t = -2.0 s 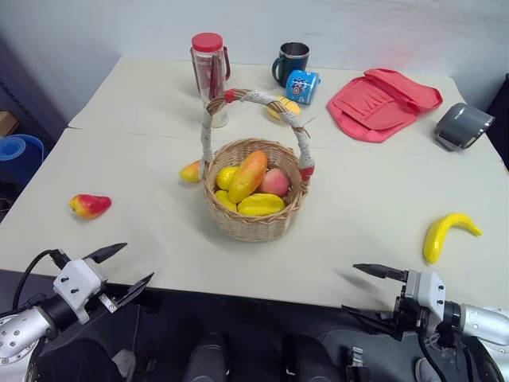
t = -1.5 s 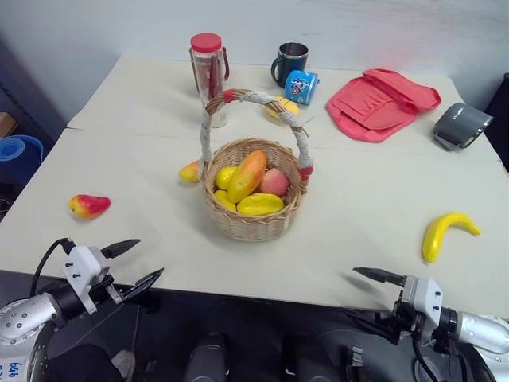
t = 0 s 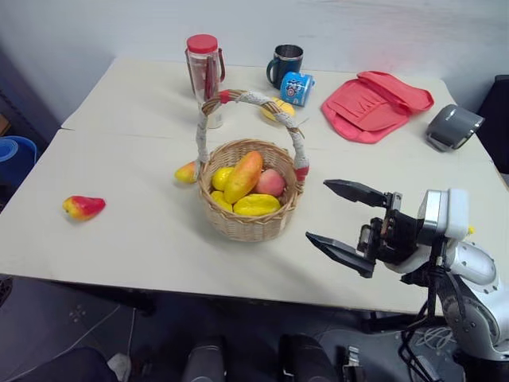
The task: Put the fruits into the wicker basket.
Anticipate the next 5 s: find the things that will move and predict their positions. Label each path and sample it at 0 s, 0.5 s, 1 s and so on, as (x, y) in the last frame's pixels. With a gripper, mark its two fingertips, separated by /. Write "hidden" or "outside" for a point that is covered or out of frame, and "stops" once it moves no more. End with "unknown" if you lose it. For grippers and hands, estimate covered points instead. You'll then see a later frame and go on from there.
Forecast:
red and yellow pear: (83, 207) (73, 213) (89, 197) (91, 181) (243, 171) (259, 207) (266, 207) (268, 207) (262, 207) stops
red and yellow mango: (197, 170) (188, 172) (188, 171) (189, 169) (190, 170) (187, 172) (194, 169) (195, 168) (187, 168) (162, 169) (155, 172)
yellow banana: (437, 229) (429, 223) (433, 222) (432, 223) (433, 223) (428, 220) (433, 225) (437, 227) (431, 220) stops
wicker basket: (251, 180) (242, 180) (243, 179) (244, 178) (244, 177) (240, 179) (248, 177) (250, 178) (243, 178) stops
left gripper: outside (64, 209)/(84, 209) (99, 190)/(111, 196) (99, 173)/(118, 179) (254, 156)/(266, 182) (201, 152)/(216, 189) (24, 230)/(59, 231) (121, 176)/(145, 190) (179, 162)/(194, 181) (155, 166)/(170, 182) (148, 167)/(163, 188)
right gripper: (323, 182)/(305, 233) (301, 187)/(285, 239) (298, 192)/(281, 240) (311, 191)/(290, 236) (335, 189)/(309, 228) (340, 189)/(313, 227) (326, 158)/(299, 206) (330, 149)/(300, 197) (332, 157)/(301, 202) (329, 160)/(300, 207) (325, 166)/(300, 212)

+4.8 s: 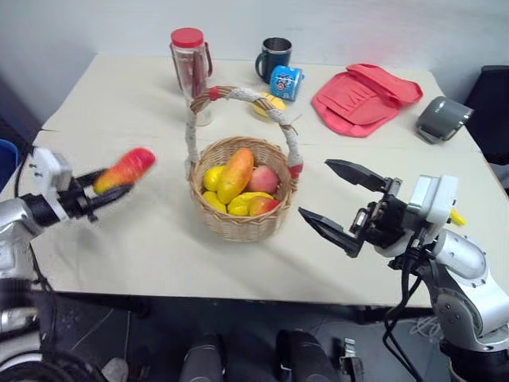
red and yellow mango: (124, 171) (202, 175) (242, 186) (244, 193) (240, 195) (239, 196) (239, 197) (235, 197) (232, 197) (233, 197) (238, 198)
yellow banana: (429, 220) (432, 221) (437, 225) (436, 225) (431, 223) (431, 222) (408, 213) (262, 219) (216, 179) (207, 184) (207, 187)
left gripper: (116, 169)/(133, 186) (196, 165)/(210, 190) (198, 176)/(211, 210) (175, 191)/(189, 227) (188, 193)/(201, 230) (199, 195)/(212, 235) (195, 206)/(204, 249) (178, 220)/(190, 257) (177, 206)/(195, 245) (171, 198)/(190, 236) (172, 193)/(190, 231)
right gripper: (324, 161)/(298, 208) (325, 174)/(302, 217) (370, 197)/(339, 229) (463, 264)/(423, 273) (488, 258)/(447, 257) (447, 232)/(420, 235) (422, 235)/(408, 242) (302, 237)/(292, 260) (234, 184)/(224, 200) (275, 165)/(263, 192) (292, 161)/(284, 185)

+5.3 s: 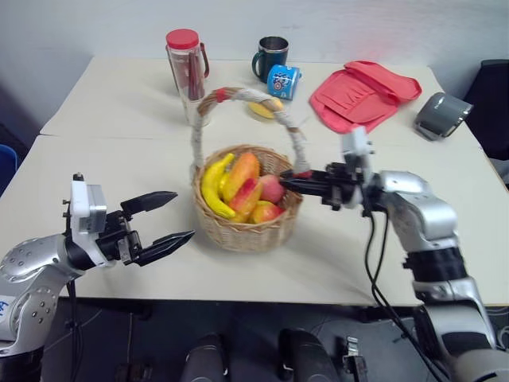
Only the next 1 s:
red and yellow pear: (266, 213) (377, 172) (390, 177)
red and yellow mango: (245, 201) (372, 150) (385, 157)
yellow banana: (214, 187) (356, 125) (375, 134)
wicker basket: (248, 185) (387, 138) (396, 150)
left gripper: (178, 193)/(195, 232) (208, 191)/(220, 228) (204, 189)/(215, 226)
right gripper: (282, 173)/(279, 181) (425, 144)/(416, 149) (433, 162)/(408, 172)

